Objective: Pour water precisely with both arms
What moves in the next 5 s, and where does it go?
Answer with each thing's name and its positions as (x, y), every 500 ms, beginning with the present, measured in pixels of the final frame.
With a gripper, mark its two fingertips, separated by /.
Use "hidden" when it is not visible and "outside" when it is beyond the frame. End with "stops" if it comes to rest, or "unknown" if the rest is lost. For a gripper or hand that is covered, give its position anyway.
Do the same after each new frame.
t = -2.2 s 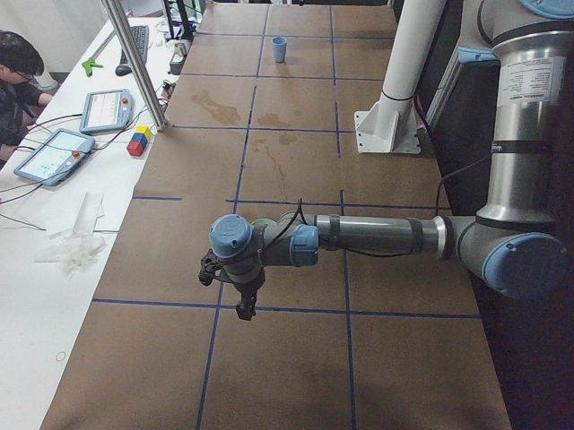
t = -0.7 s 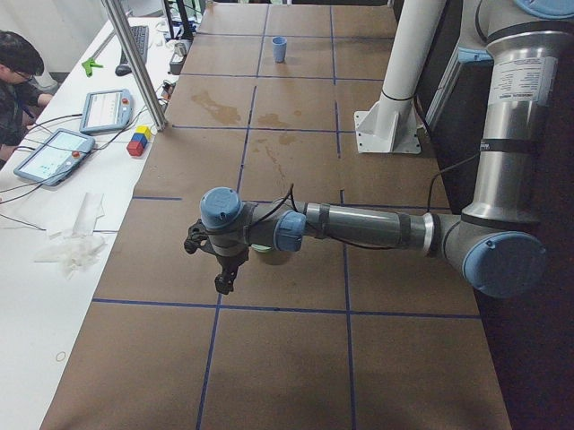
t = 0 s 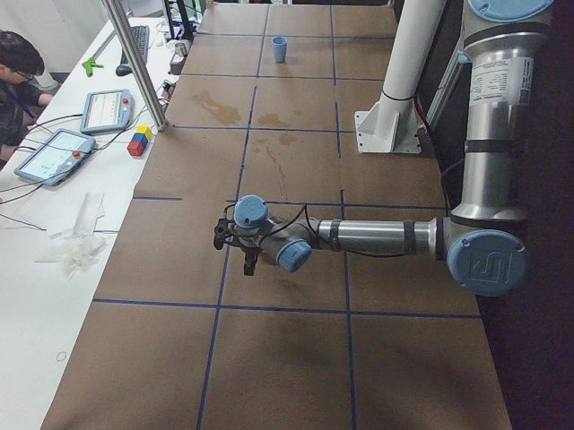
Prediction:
light green bowl: hidden hidden (264, 235) (260, 222) (257, 198) (251, 152) (259, 141) (266, 131) (273, 125) (273, 125) hidden
robot's left gripper: (251, 271)/(256, 245) (260, 262)/(262, 238) (265, 254)/(265, 244) (264, 244)/(264, 243) (252, 209)/(252, 209) (253, 164)/(253, 163) (267, 140)/(267, 140) (270, 135)/(270, 135) (274, 136)/(274, 135) (273, 139)/(272, 125) (267, 142)/(266, 125)

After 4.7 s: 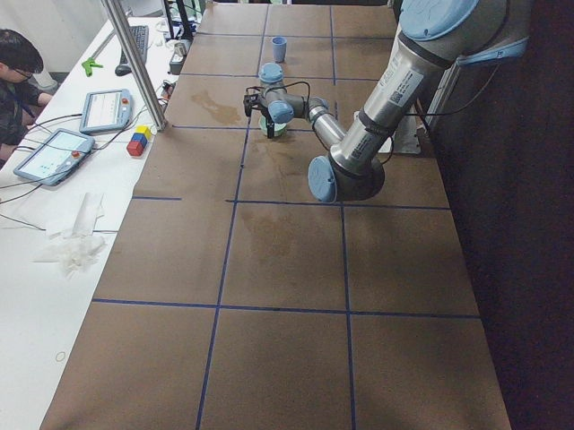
robot's left gripper: (271, 139)/(270, 122) (265, 147)/(265, 129) (263, 156)/(265, 137) stops
robot's right gripper: (292, 2)/outside (287, 1)/outside (287, 7)/(285, 0) (290, 20)/(288, 12) (293, 37)/(291, 29) (291, 50)/(289, 40) (286, 53)/(284, 44) (285, 53)/(283, 44) (281, 57)/(280, 47) (279, 58)/(278, 48) (277, 59)/(276, 49)

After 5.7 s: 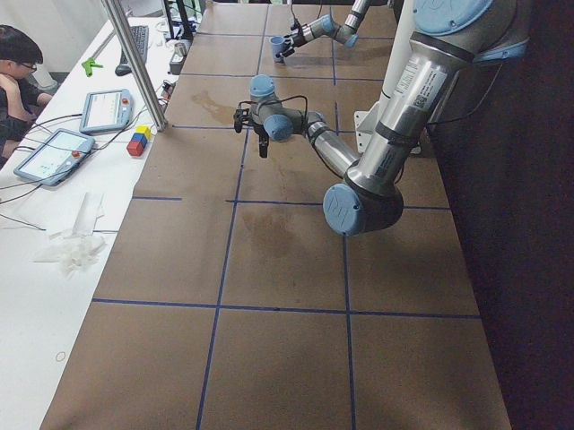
blue cup: (278, 48) (275, 46) (272, 44) (265, 52) (258, 61) (256, 72) (260, 84) hidden hidden hidden hidden
robot's right gripper: (275, 56)/(275, 46) (274, 55)/(273, 46) (268, 51)/(268, 43) (259, 57)/(258, 49) (253, 66)/(250, 56) (252, 82)/(250, 69) (264, 96)/(261, 80) (268, 98)/(265, 82) stops

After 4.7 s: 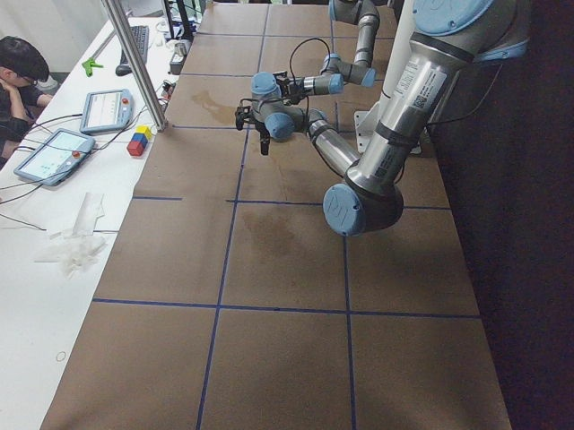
robot's right gripper: (268, 98)/(264, 82) (269, 98)/(265, 82) (271, 98)/(266, 83) (270, 97)/(266, 82) (270, 97)/(266, 83) (270, 96)/(266, 83) (270, 96)/(265, 82) (270, 96)/(265, 82) (270, 95)/(265, 80) (269, 91)/(264, 73) (267, 86)/(264, 71)

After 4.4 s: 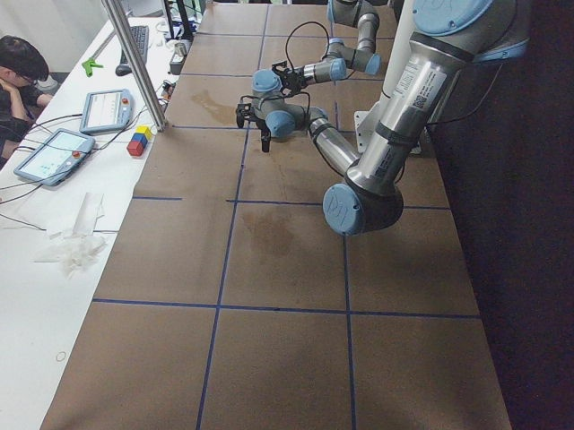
blue cup: hidden hidden (268, 61) (274, 48) (277, 44) (278, 45) stops
robot's right gripper: (269, 91)/(264, 74) (267, 89)/(264, 73) (265, 74)/(263, 60) (270, 57)/(268, 46) (274, 54)/(272, 44) stops

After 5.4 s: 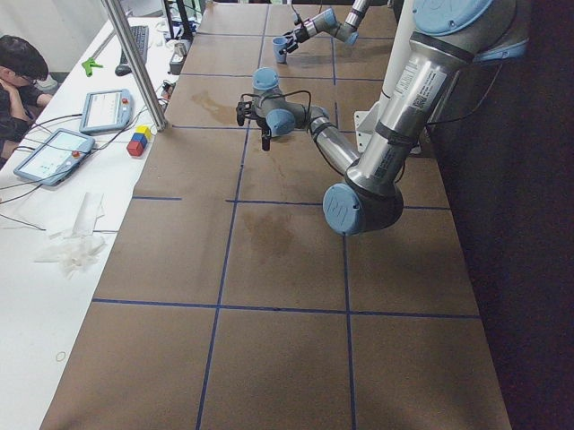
robot's left gripper: (267, 151)/(268, 132) (267, 149)/(269, 131) (268, 149)/(269, 130) (268, 149)/(268, 130) (268, 149)/(268, 130) (268, 147)/(268, 128) (267, 144)/(267, 125) (267, 142)/(266, 124) (268, 140)/(267, 122) (272, 138)/(270, 121) (273, 141)/(270, 126)
robot's right gripper: (278, 53)/(276, 44) (285, 53)/(282, 45) (293, 48)/(289, 41) (299, 42)/(294, 36) (291, 31)/(286, 24) (277, 16)/(273, 9) (273, 7)/(270, 2) (276, 2)/outside outside outside outside

